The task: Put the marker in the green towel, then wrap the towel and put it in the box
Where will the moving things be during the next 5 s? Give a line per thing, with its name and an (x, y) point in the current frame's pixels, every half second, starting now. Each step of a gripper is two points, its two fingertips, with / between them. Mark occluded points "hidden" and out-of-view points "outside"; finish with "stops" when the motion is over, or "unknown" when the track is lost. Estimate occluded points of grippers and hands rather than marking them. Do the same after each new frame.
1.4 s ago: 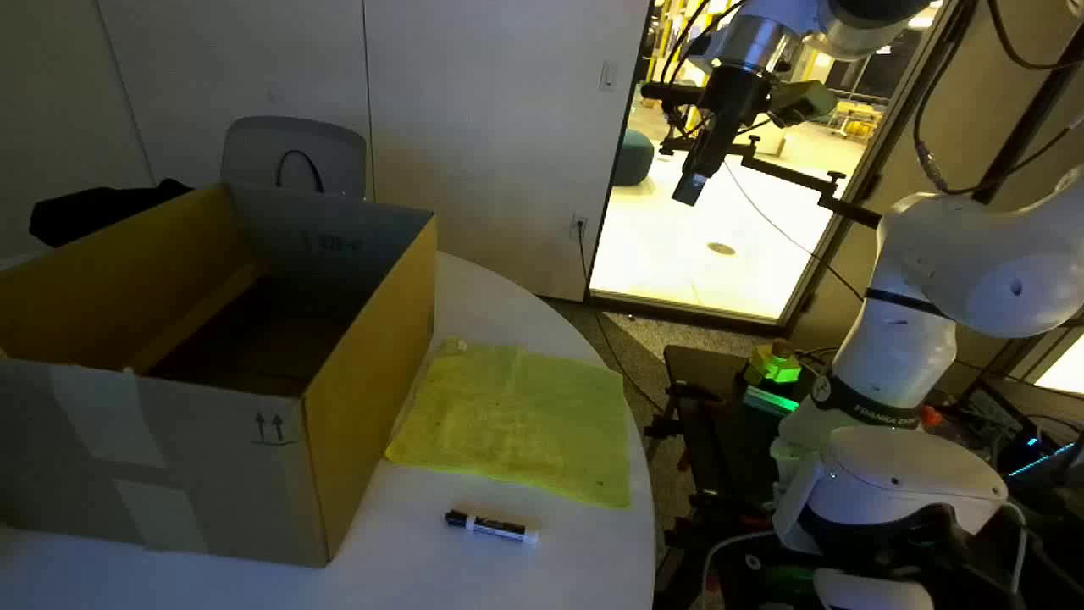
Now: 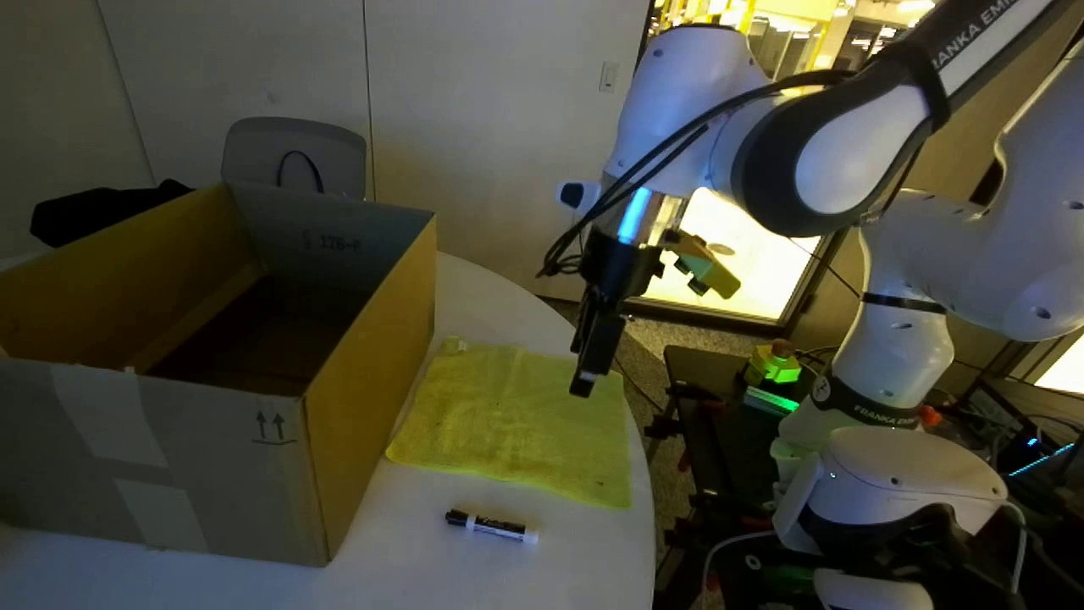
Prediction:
black and white marker: (491, 527) (491, 527) (491, 527) (491, 527) (491, 527) (492, 531) (496, 511) (507, 462) (522, 407) stops
gripper: (577, 349)/(579, 388) (552, 437)/(553, 492) (525, 487)/(527, 550) (504, 503)/(505, 567) (497, 506)/(496, 564) (494, 525)/(494, 551) (504, 522)/(504, 535) (511, 457)/(511, 469) (527, 401)/(526, 410) stops

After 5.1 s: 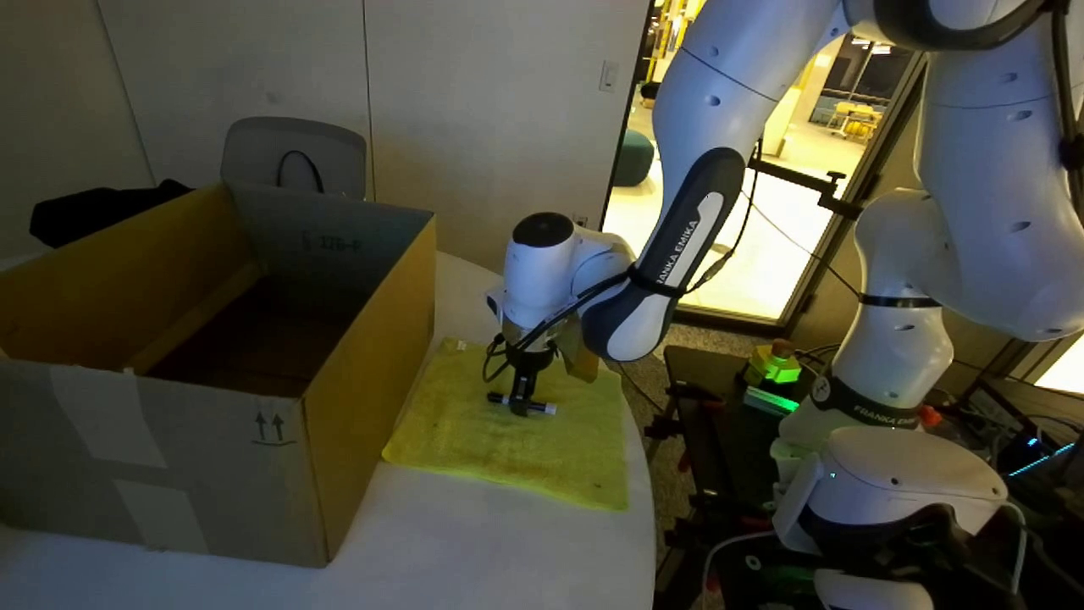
yellow-green towel: (513, 424) (513, 424) (513, 424) (513, 424) (513, 429) (513, 430) (517, 423) (520, 403) (526, 397) stops
gripper: (526, 388)/(521, 412) (525, 380)/(516, 422) (531, 430)/(528, 480) (542, 451)/(540, 501) (539, 465)/(538, 496) (537, 473)/(537, 480) (545, 449)/(545, 455) (552, 392)/(549, 396) (566, 373)/(563, 376) (576, 372)/(558, 383) (571, 370)/(544, 391)

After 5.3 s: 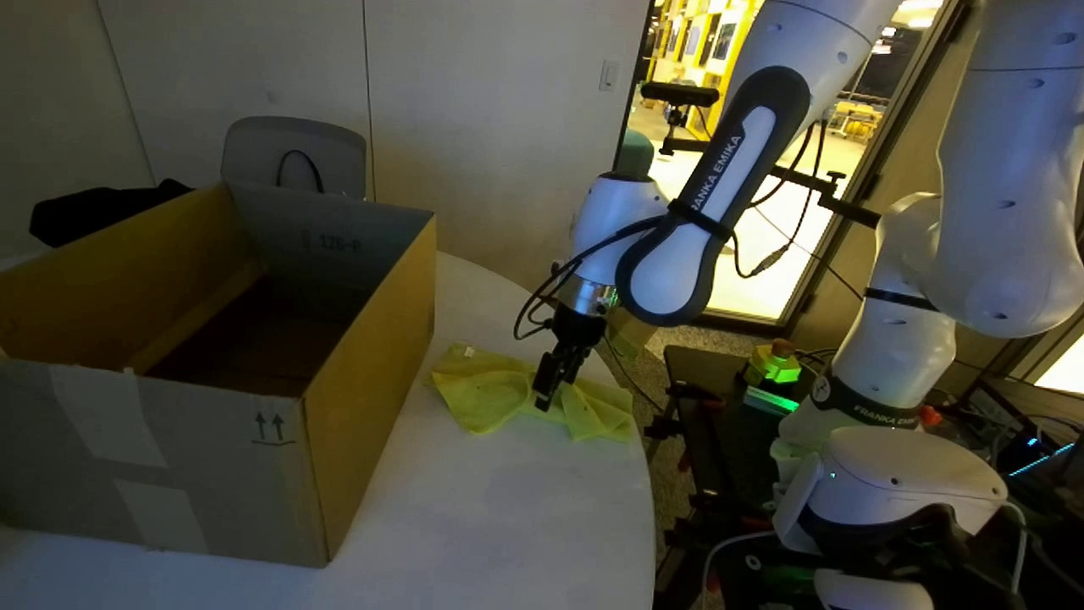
yellow-green towel: (528, 395) (528, 395) (528, 395) (529, 395) (530, 395) (536, 380) (549, 350) (498, 304) (439, 256) (376, 215) (276, 260)
gripper: (566, 382)/(542, 408) (564, 375)/(546, 404) (554, 386)/(538, 418) (549, 390)/(533, 423) (549, 398)/(538, 419) (549, 406)/(547, 408) (558, 358)/(558, 358) (548, 278)/(548, 278) (494, 232)/(494, 232) (377, 209)/(376, 209) (260, 248)/(260, 249)

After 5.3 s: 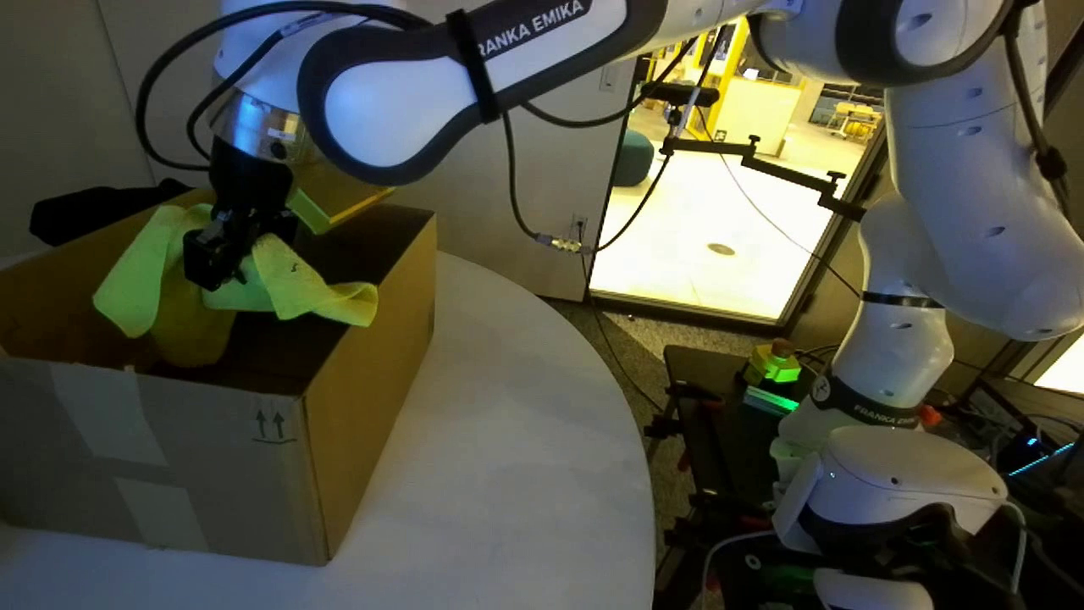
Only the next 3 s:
yellow-green towel: (224, 285) (227, 320) (236, 393) (237, 403) stops
gripper: (238, 285)/(238, 285) (248, 314)/(244, 316) (268, 284)/(231, 310) (309, 231)/(265, 263) (398, 203)/(369, 224) (500, 219)/(489, 236) (600, 253)/(606, 268)

